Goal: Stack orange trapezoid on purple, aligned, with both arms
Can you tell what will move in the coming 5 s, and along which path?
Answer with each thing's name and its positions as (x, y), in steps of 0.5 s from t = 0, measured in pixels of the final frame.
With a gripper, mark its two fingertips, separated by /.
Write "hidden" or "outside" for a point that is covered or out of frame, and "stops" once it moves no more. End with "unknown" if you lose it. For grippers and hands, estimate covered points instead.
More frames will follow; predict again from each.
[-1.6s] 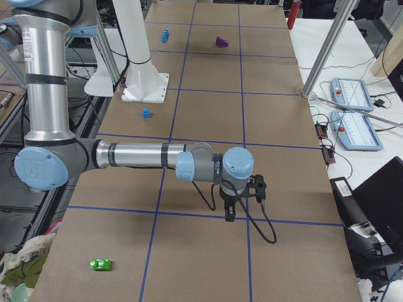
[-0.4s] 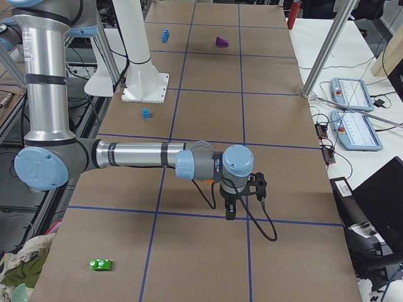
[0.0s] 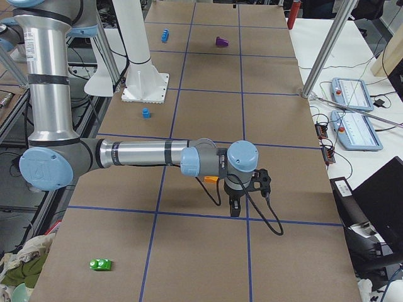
purple trapezoid block: (222, 42) (222, 42) (222, 42) (222, 42) (222, 42) (222, 43) (223, 46) (225, 52) (228, 60) (232, 75) (232, 83)
robot's left gripper: (235, 5)/(233, 10) (225, 24)/(225, 29) (220, 33)/(220, 39) (217, 37)/(216, 43) (217, 39)/(216, 46) (216, 42)/(216, 46) (216, 41)/(215, 43) (218, 41)/(217, 43) (223, 61)/(221, 64) (229, 77)/(226, 80) (228, 81)/(225, 84)

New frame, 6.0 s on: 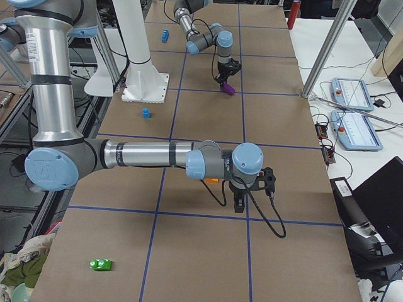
orange trapezoid block: (211, 178) (211, 178) (211, 178) (211, 178) (211, 178) (211, 178) (211, 178) (211, 176) (210, 171) (221, 140) (232, 106)
robot's left gripper: (224, 85)/(221, 88) (228, 81)/(221, 88) (244, 63)/(237, 71) (250, 41)/(244, 49) (251, 37)/(245, 45) (251, 36)/(245, 44) (251, 35)/(246, 43) (251, 35)/(246, 43) (251, 35)/(246, 43) (252, 31)/(246, 39) (252, 23)/(247, 31)
robot's right gripper: (236, 184)/(237, 207) (237, 184)/(238, 206) (241, 171)/(242, 193) (234, 162)/(233, 181) (220, 165)/(219, 182) (214, 167)/(214, 183) (212, 169)/(212, 185) (214, 173)/(214, 182) (214, 171)/(213, 177) (226, 144)/(225, 150) (239, 108)/(237, 113)

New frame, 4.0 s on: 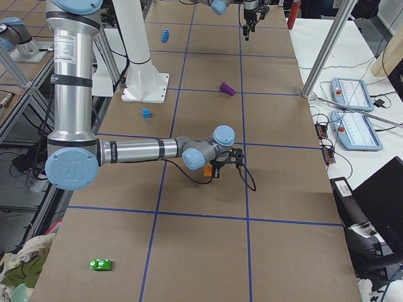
orange trapezoid block: (210, 171) (221, 138) (232, 105) (236, 85) (234, 76) (230, 78) (229, 80) (228, 82) stops
robot's left gripper: (251, 35)/(246, 43) (252, 31)/(247, 39) (252, 22)/(247, 30) (249, 13)/(244, 21) (245, 12)/(241, 20) stops
robot's right gripper: (214, 170)/(214, 176) (227, 142)/(226, 148) (240, 107)/(237, 112) (244, 81)/(242, 84) (237, 76)/(234, 79) (233, 80)/(229, 83) (232, 82)/(228, 84) stops

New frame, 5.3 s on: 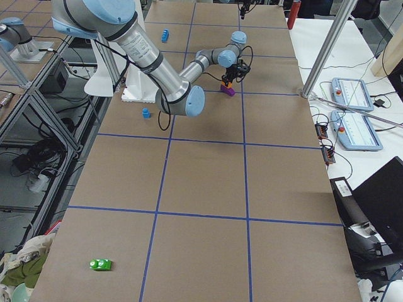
robot's left gripper: (245, 14)/(240, 22) (245, 14)/(241, 22) (245, 14)/(240, 22) (245, 14)/(240, 22) (246, 15)/(241, 22) (246, 15)/(241, 22) (246, 15)/(241, 22) (247, 14)/(242, 21) (248, 8)/(243, 15) outside/(242, 5) outside/(238, 3)
robot's right gripper: (230, 84)/(226, 87) (229, 85)/(226, 87) (229, 85)/(225, 88) (228, 85)/(225, 88) (229, 84)/(225, 87) (231, 80)/(222, 87) (231, 78)/(221, 85) (232, 71)/(224, 79) (236, 86)/(231, 97) (239, 118)/(239, 131) (239, 163)/(243, 180)

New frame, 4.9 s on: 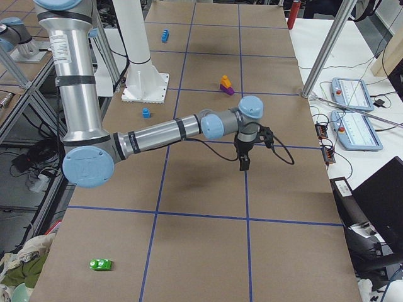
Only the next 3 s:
robot's left gripper: outside/(239, 3) outside/(235, 2) outside/(233, 2) outside/(231, 2) stops
robot's right gripper: (239, 150)/(242, 167) (237, 180)/(241, 200) (235, 180)/(235, 201) (229, 181)/(228, 202) (222, 191)/(221, 212) (219, 193)/(218, 215) (219, 193)/(218, 215)

